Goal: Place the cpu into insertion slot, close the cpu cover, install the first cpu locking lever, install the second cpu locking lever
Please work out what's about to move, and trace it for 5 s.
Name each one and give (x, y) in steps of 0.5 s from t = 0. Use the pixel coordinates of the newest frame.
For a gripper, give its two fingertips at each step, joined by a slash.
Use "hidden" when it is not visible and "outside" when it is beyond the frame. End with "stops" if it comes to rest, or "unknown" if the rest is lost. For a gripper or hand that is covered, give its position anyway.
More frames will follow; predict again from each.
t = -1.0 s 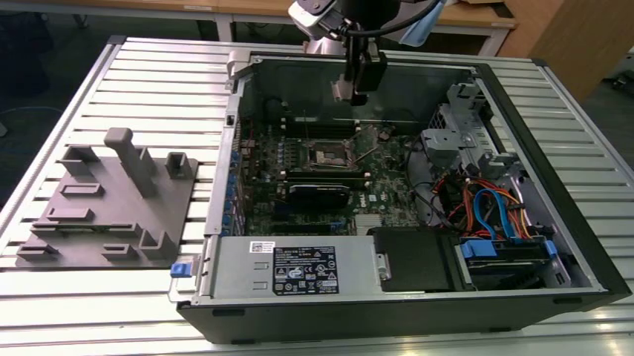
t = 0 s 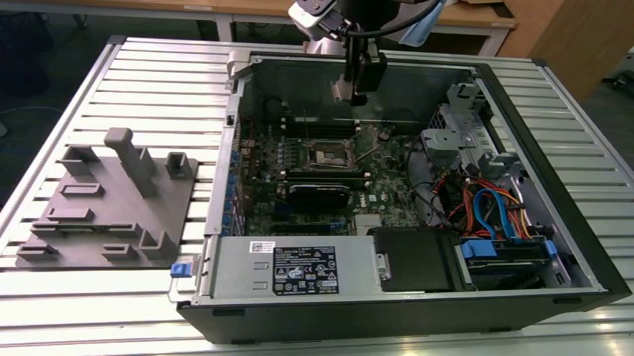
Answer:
square silver CPU: (347, 90) (347, 91) (346, 93) (346, 97) (345, 101) (344, 105) (343, 107) (343, 109) (342, 110) (341, 113) (341, 117)
gripper: (353, 113)/(348, 93) (353, 113)/(348, 93) (353, 116)/(348, 96) (352, 120)/(347, 101) (351, 125)/(346, 105) (350, 126)/(346, 107) (350, 127)/(346, 107) (350, 127)/(346, 107) (350, 130)/(345, 110) (349, 134)/(344, 114) (348, 137)/(344, 118)

